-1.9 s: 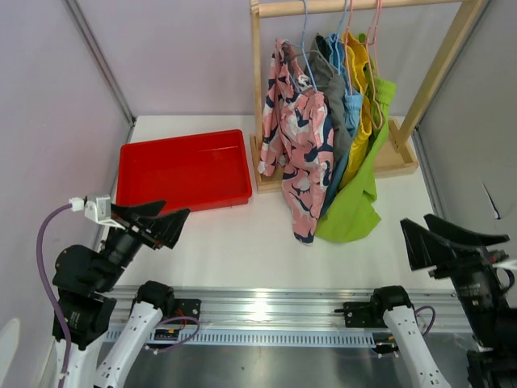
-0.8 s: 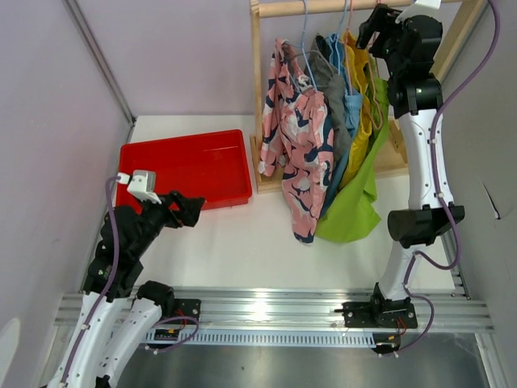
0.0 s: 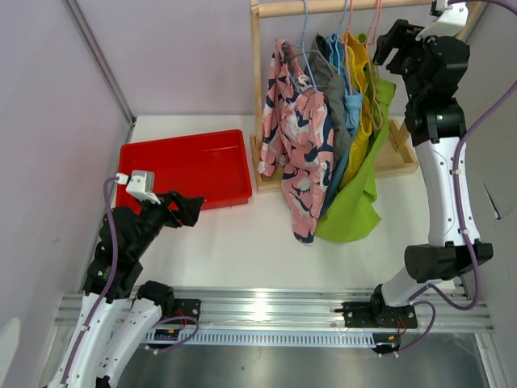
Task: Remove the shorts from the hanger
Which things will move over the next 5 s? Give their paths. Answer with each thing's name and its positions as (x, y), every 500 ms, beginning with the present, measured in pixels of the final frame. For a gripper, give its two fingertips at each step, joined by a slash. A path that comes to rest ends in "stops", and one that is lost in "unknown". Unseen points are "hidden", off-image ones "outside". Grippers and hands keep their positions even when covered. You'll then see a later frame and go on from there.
green shorts: (359, 174) (359, 173) (359, 170) (359, 170) (363, 183) (380, 194) (381, 214) (375, 229) (313, 240) (179, 196) (170, 178)
yellow shorts: (355, 113) (355, 112) (354, 109) (355, 108) (362, 115) (353, 140) (348, 160) (345, 170) (339, 174) (328, 185) (326, 188)
light blue shorts: (341, 121) (340, 121) (338, 119) (338, 118) (341, 126) (335, 135) (331, 136) (329, 136) (324, 131) (317, 128) (316, 131)
grey shorts: (329, 109) (328, 109) (326, 108) (325, 107) (329, 113) (323, 115) (320, 116) (318, 117) (312, 112) (303, 106) (303, 107)
pink patterned shorts: (299, 139) (299, 139) (297, 137) (295, 136) (297, 137) (293, 136) (291, 135) (289, 134) (284, 129) (274, 125) (273, 128)
pink wire hanger: (375, 61) (374, 60) (377, 58) (383, 58) (404, 58) (431, 60) (450, 84) (464, 104) (455, 108) (431, 108) (418, 101)
blue wire hanger: (336, 58) (336, 58) (335, 58) (334, 58) (339, 60) (335, 60) (333, 60) (332, 60) (328, 59) (322, 58) (322, 58)
robot's left gripper: (176, 194)/(203, 196) (176, 194)/(203, 196) (177, 194)/(203, 196) (177, 194)/(203, 196) (177, 194)/(204, 196) (203, 195)/(226, 204) (352, 242)/(367, 278) (401, 250)/(401, 250) (277, 260)/(277, 260) (139, 121)/(139, 121) (157, 76)/(157, 76)
robot's right gripper: (380, 38)/(410, 43) (370, 52)/(395, 56) (368, 51)/(372, 52) (373, 51)/(373, 51) (398, 46)/(398, 46) (425, 61)/(426, 61) (454, 92)/(454, 92) (454, 104)/(454, 104) (450, 85)/(450, 85) (427, 91)/(427, 91) (411, 88)/(411, 88)

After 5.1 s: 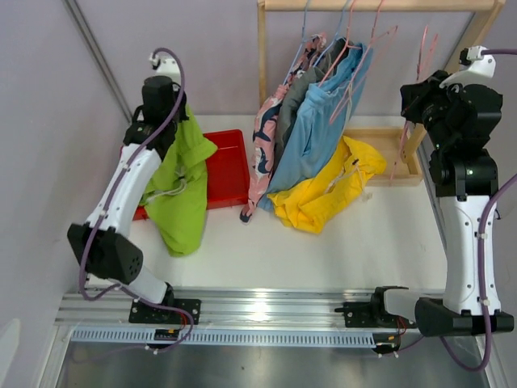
green shorts: (179, 182) (198, 178) stops
yellow shorts: (326, 188) (326, 188) (326, 188) (326, 188) (326, 188) (327, 188) (329, 191) (326, 191) (327, 191) (330, 190) (304, 185)
pink wire hanger: (414, 97) (424, 71) (422, 63) (421, 64) (416, 63) (412, 59) (432, 64) (421, 62) (423, 63) (420, 63) (410, 61)
robot's left gripper: (175, 102)/(175, 102) (160, 115)/(189, 110) (164, 119)/(197, 117) (228, 144)/(258, 159) (333, 183)/(354, 206) (324, 181)/(342, 194) (334, 195)/(334, 195) (284, 131)/(315, 153) (307, 204)/(325, 224) (320, 214)/(320, 215) (306, 170)/(306, 170)
robot's right gripper: (406, 87)/(406, 87) (417, 57)/(417, 57) (416, 55)/(416, 55) (434, 54)/(467, 70) (437, 118)/(475, 132) (420, 138)/(456, 150) (414, 142)/(444, 153) (409, 140)/(440, 151) (407, 144)/(439, 155) (403, 148)/(435, 158) (402, 148)/(434, 159)

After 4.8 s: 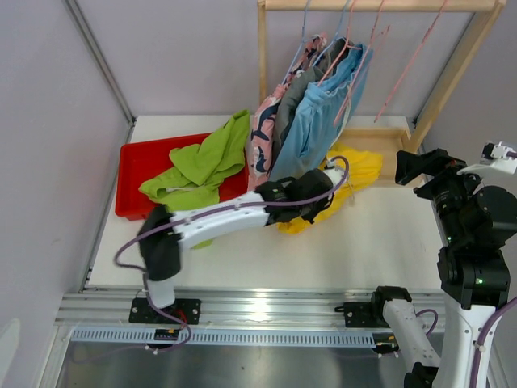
yellow shorts: (331, 186) (243, 181) (177, 170) (176, 165) (181, 181) (177, 179) stops
light blue shorts: (317, 128) (320, 138) (323, 145) (323, 145) (323, 145) (323, 145) (323, 145) (323, 145) (330, 137) (341, 129) (356, 123)
grey shorts: (303, 107) (307, 110) (310, 113) (310, 113) (310, 113) (310, 113) (310, 113) (310, 113) (312, 118) (317, 118) (321, 115)
pink patterned shorts: (273, 128) (278, 129) (282, 129) stops
pink wire hanger: (410, 61) (409, 61) (409, 61) (422, 65) (415, 62) (420, 63) (428, 63) (426, 62) (430, 61) (428, 61) (422, 60)
pink wire hanger: (364, 65) (364, 65) (365, 65) (366, 65) (368, 65) (366, 65) (365, 65) (366, 65) (367, 65) (372, 63) (378, 62)
pink wire hanger: (339, 63) (342, 63) (343, 63) (343, 63) (343, 63) (343, 63) (343, 63) (343, 63) (345, 61) (355, 60) (372, 63)
robot's left gripper: (315, 207)/(315, 207) (148, 89)/(148, 89) (176, 63)/(176, 63) (162, 73)/(172, 72) (178, 134)/(209, 134) (167, 151)/(199, 152) (170, 157)/(201, 158) (171, 159)/(202, 161) (173, 162)/(204, 163) (213, 146)/(245, 161) (279, 175)/(304, 203)
robot's right gripper: (401, 150)/(433, 161) (402, 142)/(433, 153) (401, 135)/(431, 145) (394, 127)/(425, 136) (361, 62)/(385, 68) (327, 51)/(349, 58) (326, 55)/(348, 63) (334, 63)/(344, 67) (336, 65)/(336, 65) (353, 57)/(353, 57) (372, 57)/(372, 57)

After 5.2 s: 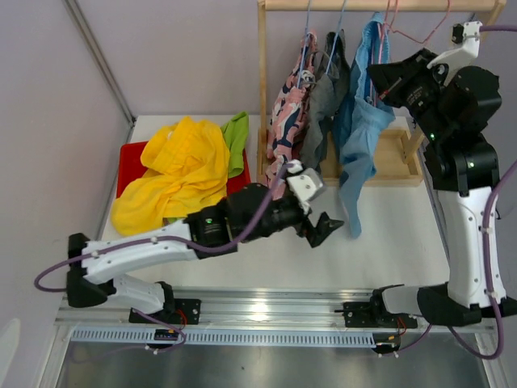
light blue shorts: (361, 121) (365, 140) (366, 144) (341, 161) (330, 175) (251, 165) (115, 135) (153, 148) (176, 152) stops
pink wire hanger: (380, 61) (385, 61) (381, 61) (379, 62) (376, 64) (383, 65) (388, 65) (392, 65) (391, 65) (389, 65) (387, 65)
pink wire hanger: (378, 65) (388, 75) (388, 85) (392, 117) (425, 150) (435, 154) (408, 124) (394, 109) (388, 83) (375, 66) (371, 66)
robot's left gripper: (322, 189)/(343, 221) (366, 182)/(390, 212) (383, 198)/(383, 198) (334, 245)/(334, 245) (329, 160)/(329, 160) (235, 51)/(235, 51) (100, 19)/(100, 19) (175, 104)/(184, 103) (171, 121)/(205, 122) (173, 155)/(205, 157) (175, 157)/(207, 160)
robot's right gripper: (373, 66)/(373, 66) (398, 78)/(398, 78) (398, 84)/(398, 84) (389, 83)/(389, 83) (412, 127)/(412, 127) (464, 159)/(464, 159) (408, 114)/(408, 114) (398, 103)/(398, 103) (389, 69)/(389, 69) (376, 50)/(376, 50) (364, 44)/(391, 57)

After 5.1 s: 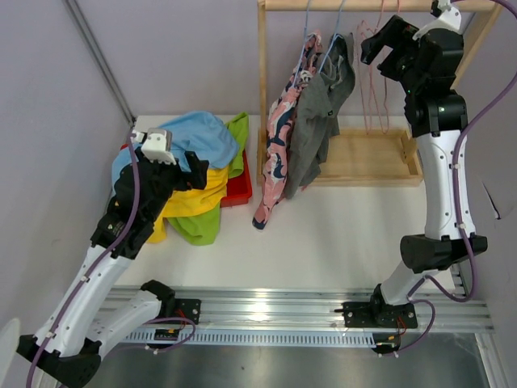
grey shorts: (317, 118) (317, 118) (317, 118) (318, 115) (323, 105) (335, 106) (347, 123) (351, 134) (354, 138) (342, 149) (320, 164)
pink patterned shorts: (283, 129) (283, 129) (283, 129) (285, 130) (292, 131) (292, 133) (292, 134) (292, 134) (292, 134) (288, 132) (285, 131)
blue wire hanger: (326, 60) (326, 60) (326, 60) (326, 58) (330, 53) (349, 57) (367, 79) (376, 91) (382, 93) (382, 97) (406, 123)
robot's left gripper: (176, 158)/(207, 161) (173, 162)/(205, 165) (180, 170)/(210, 175) (184, 177)/(213, 182) (195, 179)/(222, 189) (233, 166)/(257, 187) (343, 207)/(363, 243) (363, 193)/(390, 228) (382, 204)/(382, 204) (357, 268)/(357, 268) (334, 191)/(334, 192)
robot's right gripper: (365, 43)/(395, 56) (349, 29)/(379, 41) (320, 50)/(346, 61) (321, 53)/(325, 55) (323, 55)/(323, 55) (347, 39)/(348, 40) (369, 72)/(370, 73) (371, 90)/(371, 91) (378, 92)/(379, 92) (383, 70)/(384, 71) (404, 98)/(405, 98)

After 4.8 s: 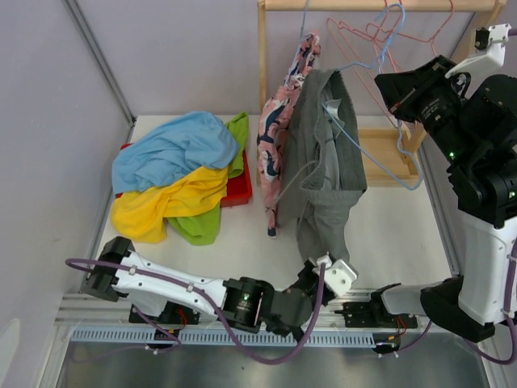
grey shorts: (323, 166) (317, 162) (228, 196) (146, 166) (186, 135) (192, 136) stops
pink wire hanger: (383, 61) (388, 65) (386, 65) (383, 65) (383, 65) (377, 64) (374, 63) (371, 63) (369, 62) (368, 61) (373, 60)
pink wire hanger: (367, 61) (372, 65) (370, 65) (369, 65) (366, 65) (362, 64) (362, 63) (360, 63) (357, 62) (355, 61) (360, 60)
blue wire hanger: (378, 105) (440, 145) (392, 107) (371, 84) (361, 83) (359, 70) (362, 63) (361, 64) (357, 65) (353, 64) (351, 61)
robot's left gripper: (342, 256)/(342, 257) (317, 103)/(317, 103) (242, 135)/(242, 135) (105, 43)/(106, 43) (190, 82)/(199, 83) (153, 121)/(187, 118) (164, 131)/(195, 129) (165, 131)/(197, 129) (167, 131)/(199, 130) (170, 132)/(202, 132) (171, 132)/(203, 132)
robot's right gripper: (382, 75)/(382, 76) (461, 118)/(461, 118) (397, 71)/(398, 71) (381, 57)/(381, 57) (362, 63)/(363, 64) (355, 48)/(356, 49) (374, 37)/(374, 37) (364, 46)/(365, 47) (358, 29)/(391, 42) (313, 31)/(344, 38) (279, 61)/(306, 66)

